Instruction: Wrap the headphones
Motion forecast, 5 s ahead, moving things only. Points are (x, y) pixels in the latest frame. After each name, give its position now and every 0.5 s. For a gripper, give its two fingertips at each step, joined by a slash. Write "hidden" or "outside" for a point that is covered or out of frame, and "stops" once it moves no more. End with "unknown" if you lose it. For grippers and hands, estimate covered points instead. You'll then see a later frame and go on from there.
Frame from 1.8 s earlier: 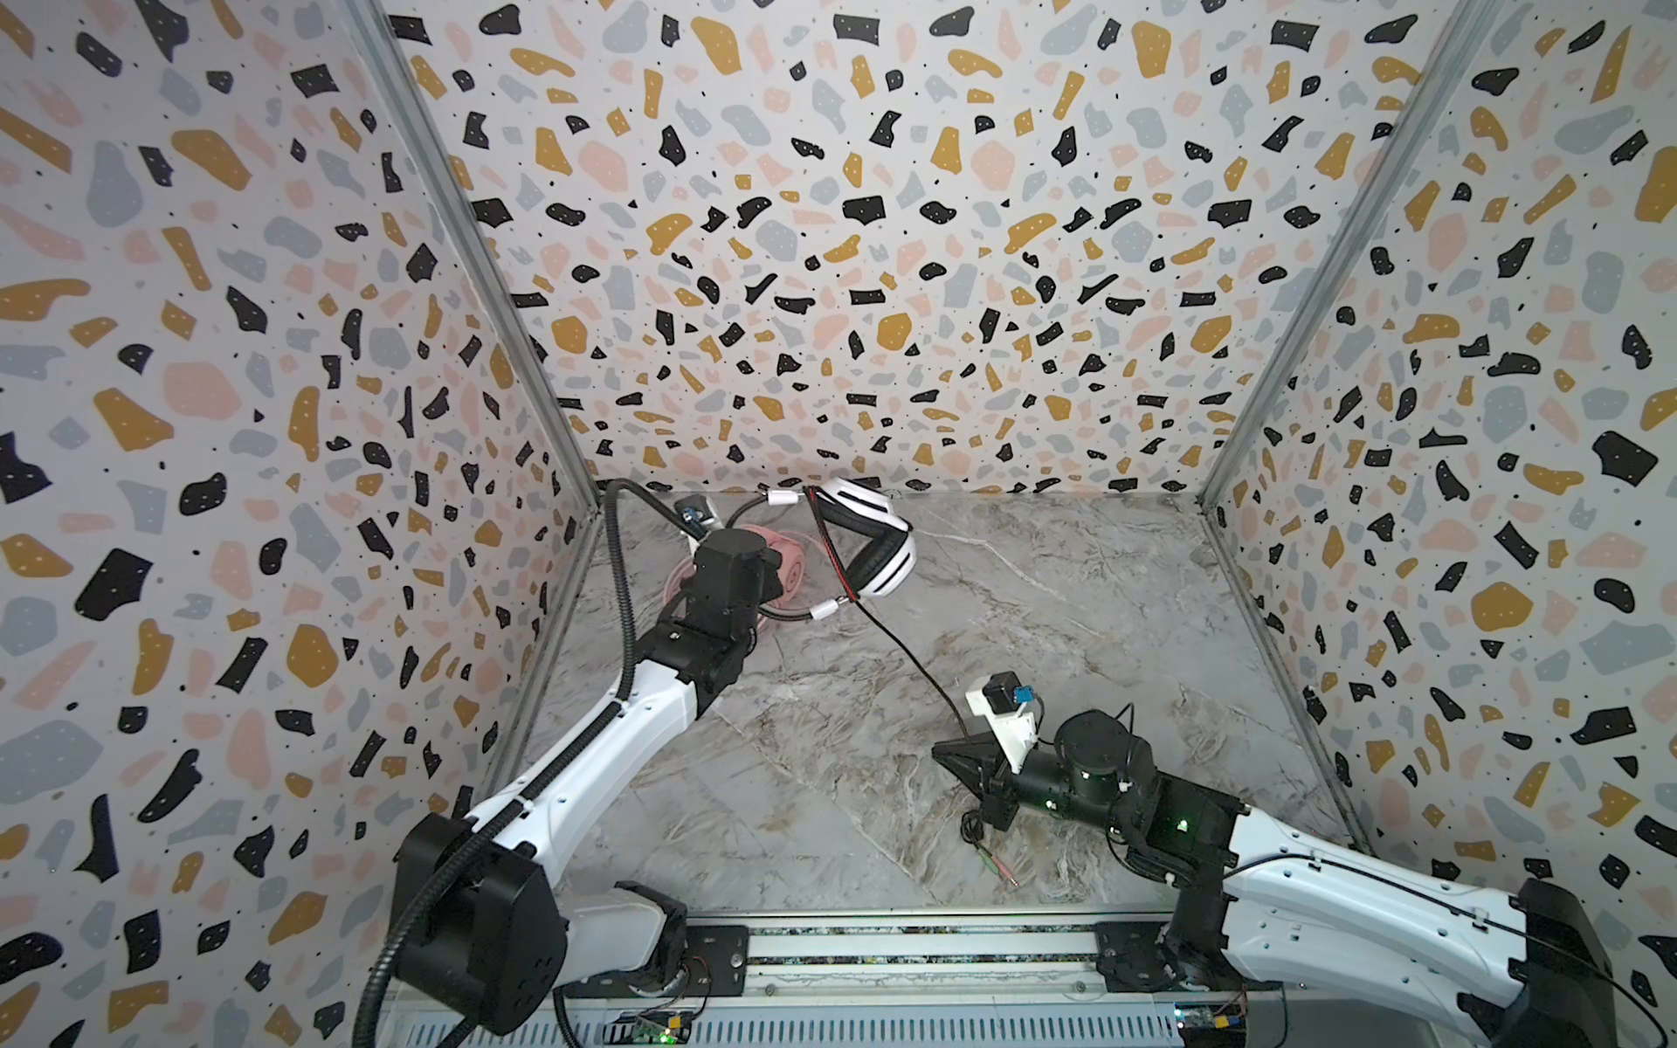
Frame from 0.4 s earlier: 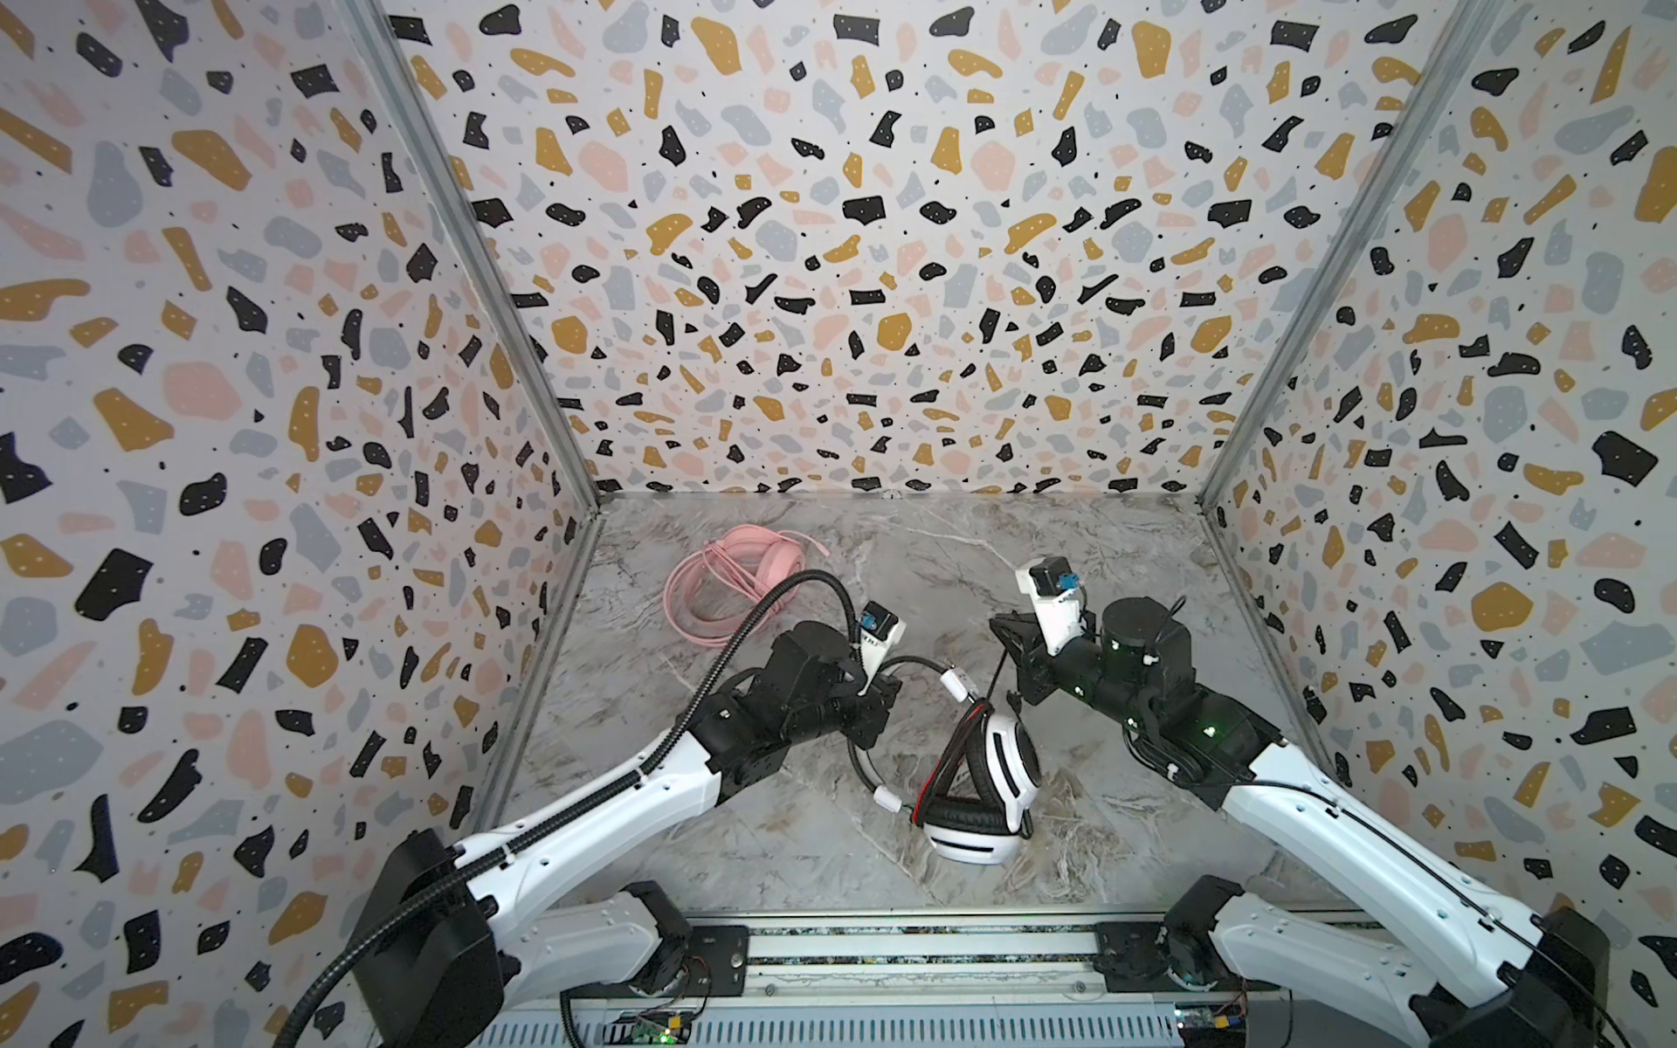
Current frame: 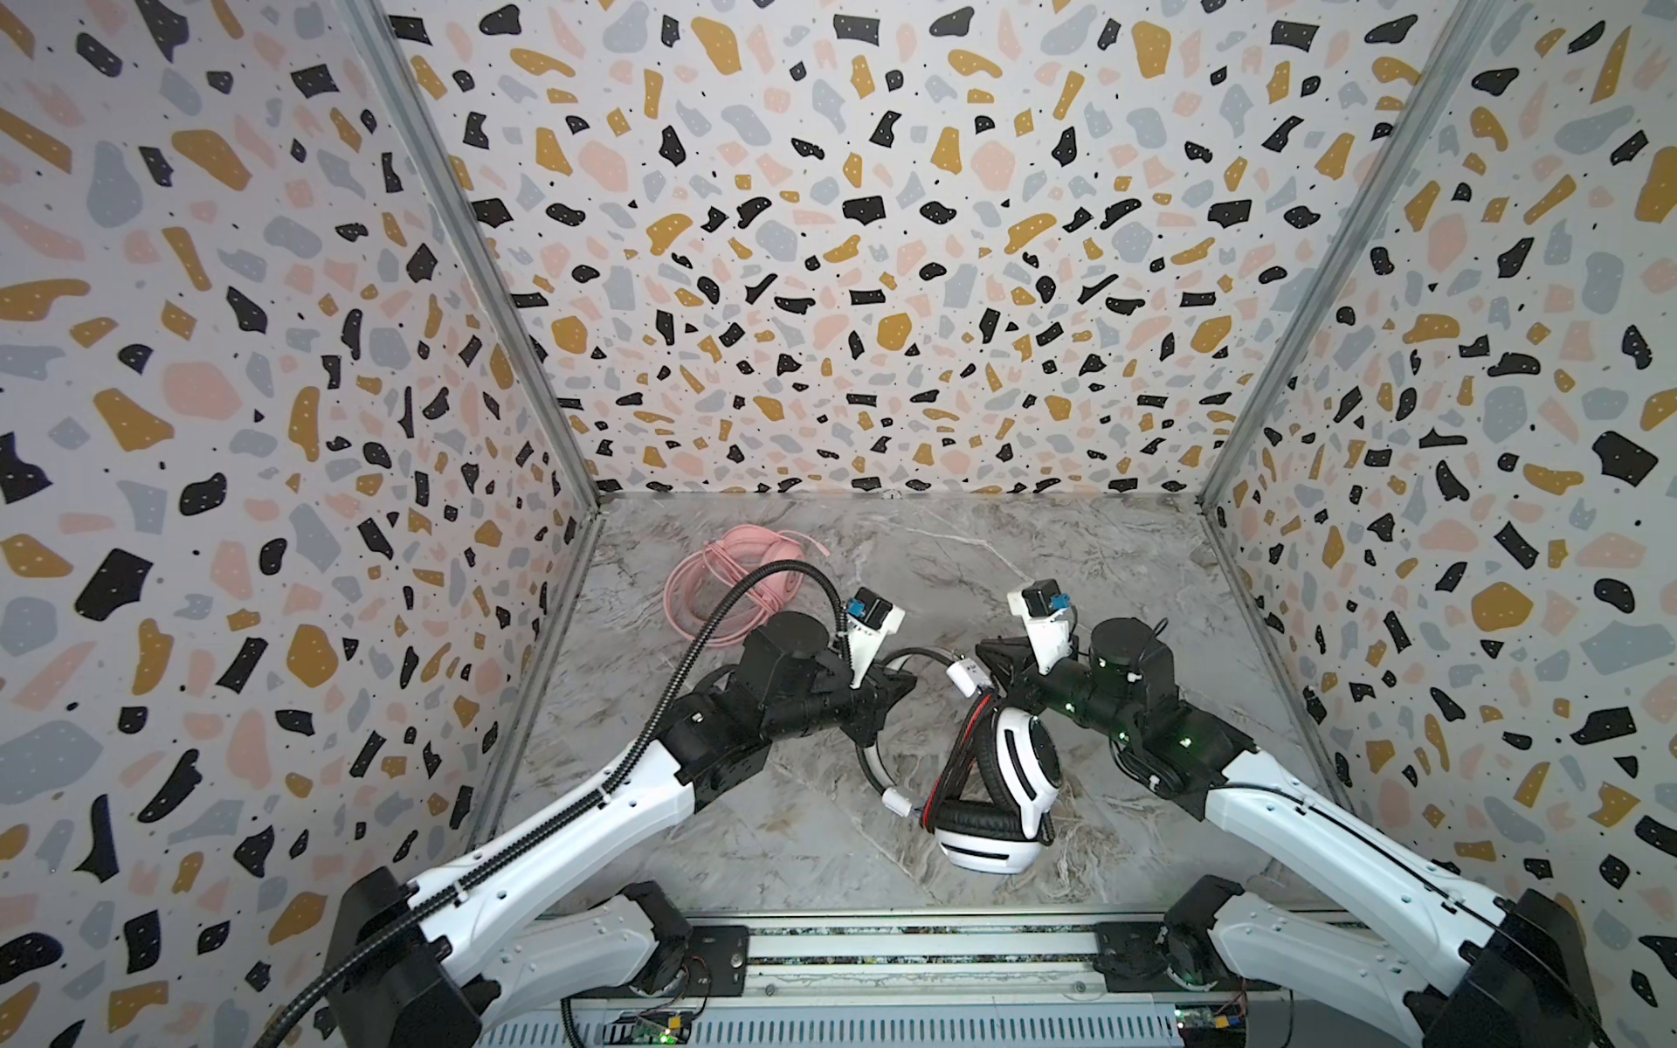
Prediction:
black and white headphones: (962, 768) (979, 728) (958, 647) (890, 578) (830, 525) (869, 608) (928, 724) (939, 789) (923, 764) (896, 722) (886, 715)
robot's left gripper: (914, 682)/(917, 684) (932, 656)/(935, 658) (915, 572)/(917, 573) (847, 523)/(849, 522) (732, 548)/(735, 546) (769, 611)/(773, 610) (861, 658)/(864, 660) (896, 695)/(899, 697) (872, 687)/(875, 688) (832, 667)/(835, 668) (831, 675)/(833, 676)
robot's right gripper: (979, 648)/(984, 645) (975, 662)/(979, 659) (977, 690)/(981, 688) (976, 697)/(979, 695) (952, 743)/(955, 739) (965, 693)/(969, 689) (1003, 648)/(1007, 644) (1001, 640)/(1005, 637) (1009, 699)/(1019, 693) (999, 725)/(1033, 707) (975, 741)/(998, 709)

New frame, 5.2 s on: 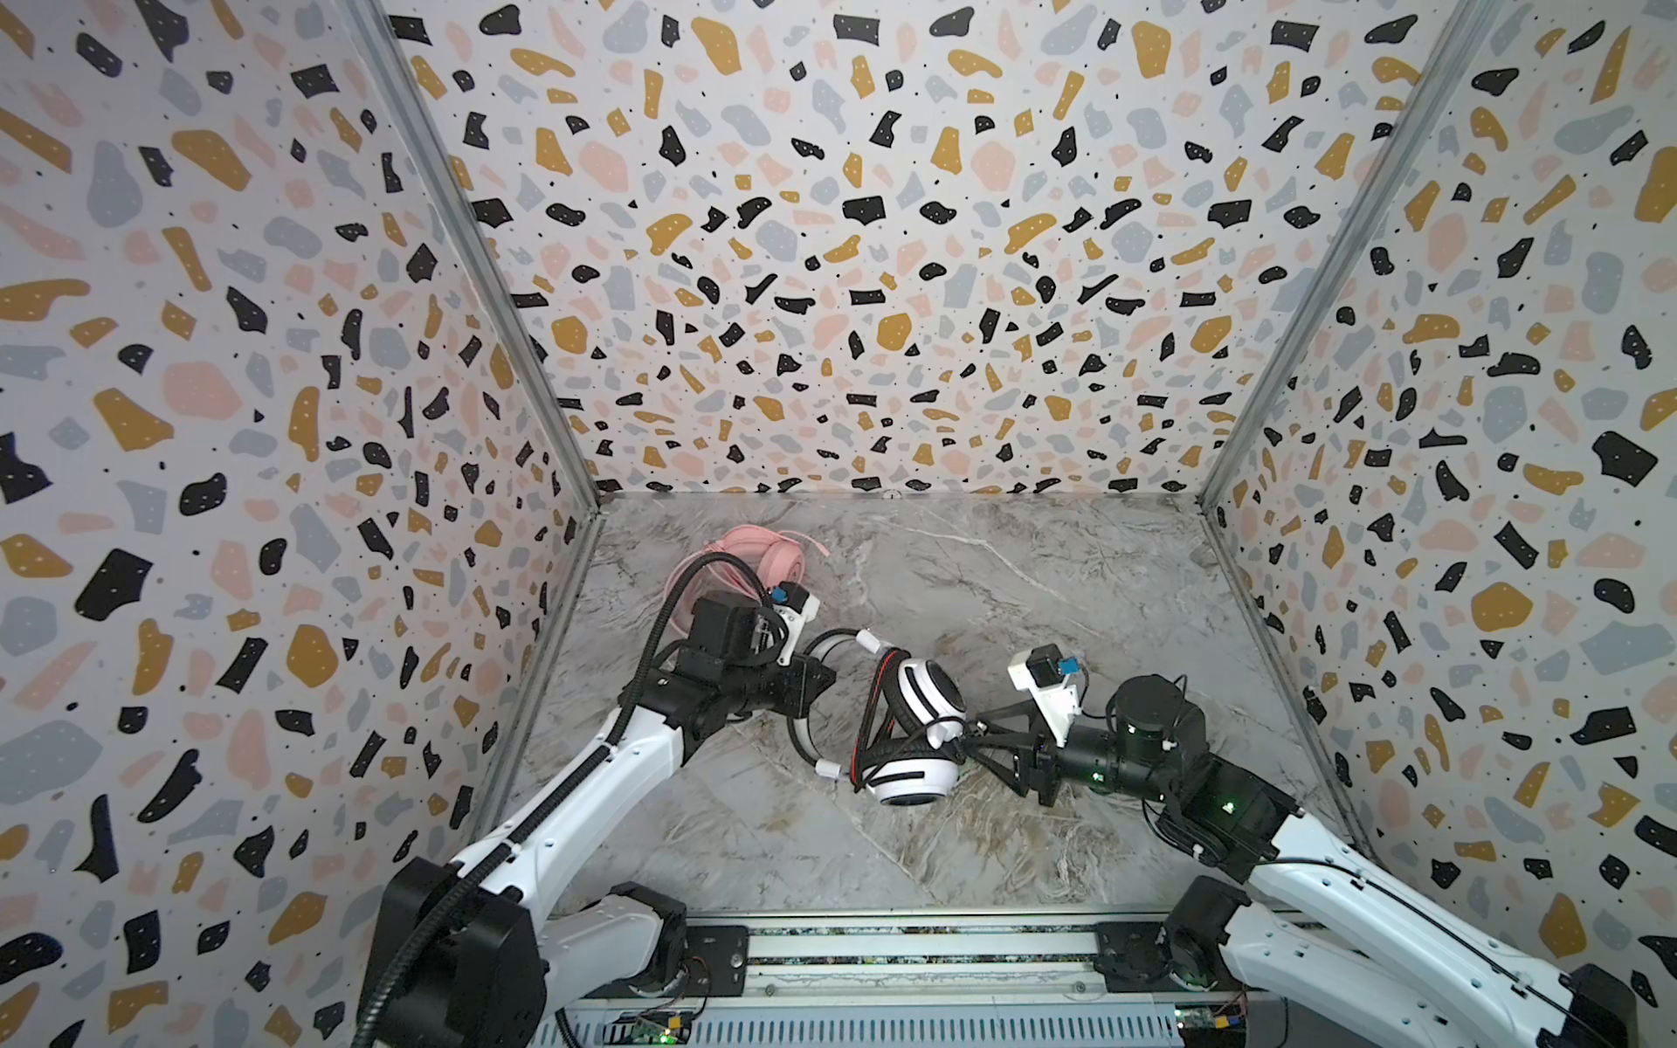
black and white headphones: (883, 718) (881, 723) (891, 738) (904, 744) (915, 737) (915, 716) (905, 711) (908, 727) (902, 728) (903, 686) (921, 608)
robot's left gripper: (832, 677)/(835, 678) (831, 684)/(833, 685) (844, 697)/(846, 699) (854, 694)/(857, 695) (877, 679)/(879, 680) (862, 668)/(865, 669) (835, 676)/(838, 676) (838, 687)/(841, 688) (839, 696)/(842, 697) (814, 674)/(817, 674) (853, 614)/(856, 614)
robot's right gripper: (962, 746)/(977, 722) (984, 710)/(988, 704) (976, 673)/(982, 667) (956, 687)/(969, 675) (964, 697)/(974, 687) (1002, 683)/(1019, 673) (937, 697)/(956, 672) (904, 709)/(925, 686) (906, 699)/(927, 678) (998, 681)/(1023, 671) (1001, 723)/(1025, 713)

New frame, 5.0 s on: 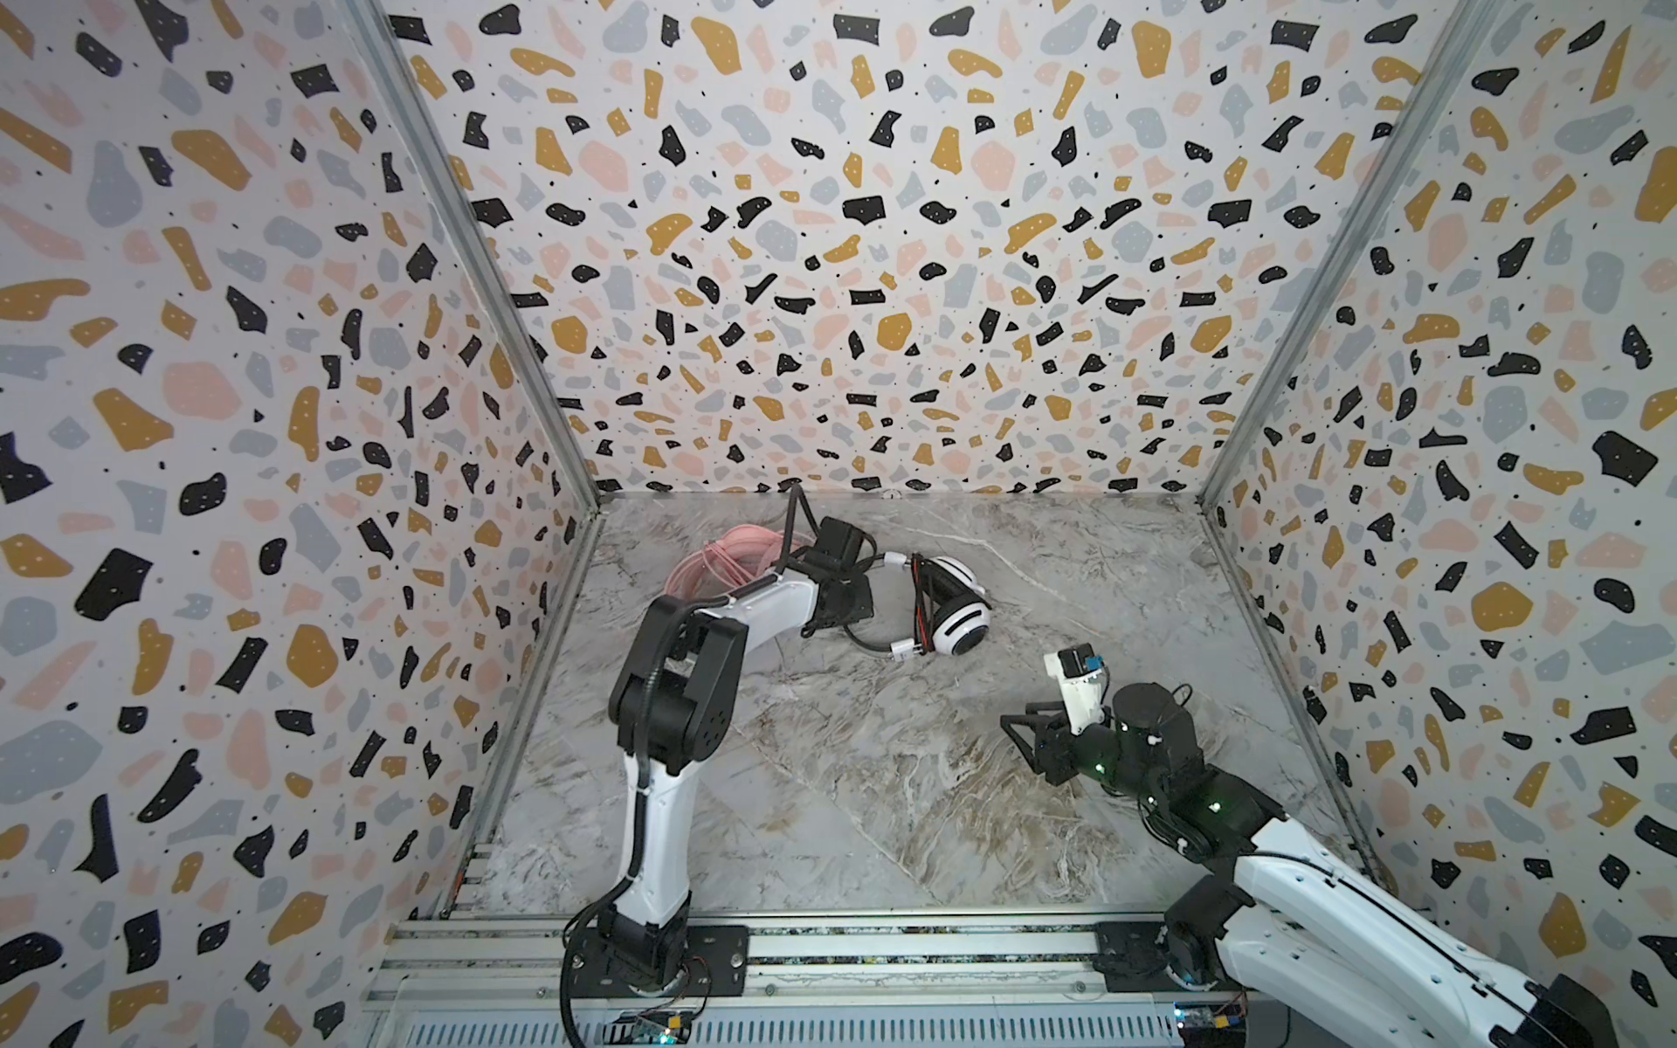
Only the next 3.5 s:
robot's left gripper: (855, 611)/(858, 611) (859, 601)/(871, 598) (821, 603)/(879, 591) (756, 616)/(822, 608) (664, 645)/(736, 624) (613, 681)/(685, 653) stops
robot's right gripper: (1002, 722)/(1025, 711) (1010, 723)/(1034, 713) (1029, 708)/(1057, 701) (1097, 646)/(1144, 658) (1136, 653)/(1197, 674) (1129, 645)/(1193, 657) (1100, 643)/(1168, 646) (1100, 643)/(1168, 646)

